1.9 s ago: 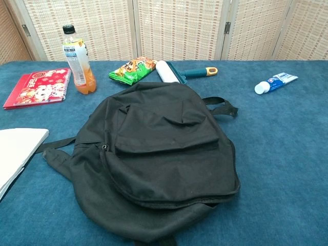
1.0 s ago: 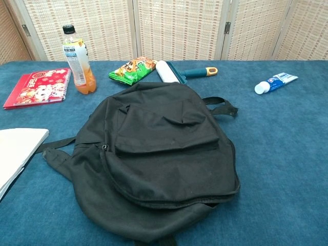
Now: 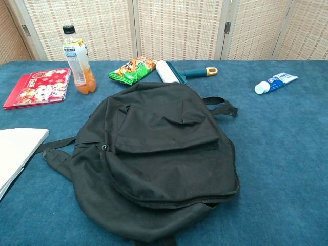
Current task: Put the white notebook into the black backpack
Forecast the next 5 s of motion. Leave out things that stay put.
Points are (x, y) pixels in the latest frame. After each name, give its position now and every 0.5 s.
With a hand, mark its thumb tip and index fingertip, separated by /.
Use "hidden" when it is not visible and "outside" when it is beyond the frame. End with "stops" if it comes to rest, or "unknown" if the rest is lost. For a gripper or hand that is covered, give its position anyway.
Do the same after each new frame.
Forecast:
white and yellow notebook: (5, 159) (7, 158) (18, 158) (18, 158) (18, 158) (21, 156) (24, 155) (28, 153) (32, 152) (34, 148) (37, 144)
left robot hand: outside outside (0, 169)/(27, 119) (0, 176)/(19, 134) (0, 177)/(14, 146) (0, 174)/(16, 150) (3, 171)/(23, 148) (7, 169)/(29, 147) (11, 166)/(31, 147) (13, 163)/(29, 145) (23, 157)/(39, 139)

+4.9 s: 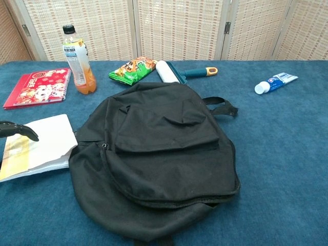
white and yellow notebook: (36, 146) (38, 138) (35, 134) (34, 135) (29, 117) (32, 103) (35, 94) (33, 94) (32, 95) (31, 86) (53, 77)
left robot hand: (22, 159)/(38, 140) (27, 151)/(42, 134) (22, 148)/(28, 135) (19, 148)/(15, 137) (11, 126)/(3, 119) (8, 110)/(0, 101) (7, 101)/(0, 89) (4, 101)/(0, 90) (3, 101)/(0, 91) (0, 91)/(0, 79) (16, 82)/(4, 69)
right robot hand: outside outside outside outside outside outside (250, 219)/(200, 162) (220, 200)/(180, 154) (191, 183)/(173, 173) (180, 142)/(171, 139) (163, 104)/(155, 101)

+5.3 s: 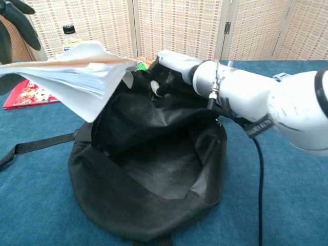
white and yellow notebook: (67, 72) (80, 98) (95, 113) (104, 125) (116, 139) (129, 148) (130, 147) (125, 143) (122, 134) (126, 129) (139, 130)
black backpack: (149, 153) (145, 139) (138, 123) (140, 125) (143, 130) (143, 130) (142, 128) (140, 126) (137, 123) (133, 122) (134, 124)
left robot hand: (26, 77)/(6, 64) (44, 104)/(36, 90) (61, 124)/(58, 110) (75, 134)/(70, 122) (87, 152)/(84, 139) (100, 159)/(95, 147) (106, 158)/(100, 148) (107, 156)/(101, 146) (107, 146)/(101, 136) (113, 142)/(107, 131) (127, 144)/(124, 135)
right robot hand: (153, 81)/(146, 78) (140, 51)/(137, 45) (128, 24)/(128, 17) (135, 24)/(134, 18) (147, 33)/(146, 26) (147, 35)/(147, 27) (146, 31)/(146, 23) (146, 26)/(146, 19) (143, 25)/(144, 18) (141, 28)/(141, 21) (141, 33)/(141, 25)

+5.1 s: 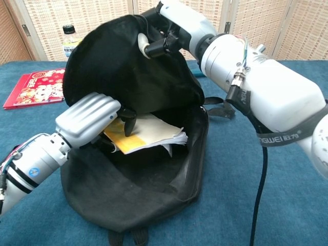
white and yellow notebook: (142, 130) (142, 129) (138, 135) (128, 139) (143, 133) (143, 139) (143, 144) (142, 145) (143, 145) hidden hidden
black backpack: (134, 125) (135, 126) (136, 126) (136, 127) (137, 129) (138, 130) (138, 131) (138, 136) (139, 144) (139, 151) (140, 151)
left robot hand: (130, 145)/(128, 136) (131, 143)/(133, 125) (120, 150)/(138, 101) (108, 153)/(128, 97) (132, 151)/(145, 104) (126, 159)/(146, 101) (107, 155)/(131, 95) (64, 114)/(70, 60) (17, 78)/(9, 28) outside outside
right robot hand: (141, 34)/(141, 26) (143, 36)/(144, 28) (150, 34)/(151, 26) (153, 37)/(153, 29) (154, 38)/(154, 30) (157, 41)/(157, 33) (160, 43)/(160, 35) (163, 53)/(162, 44) (171, 92)/(160, 68) (189, 167)/(151, 104) (244, 140)/(208, 76)

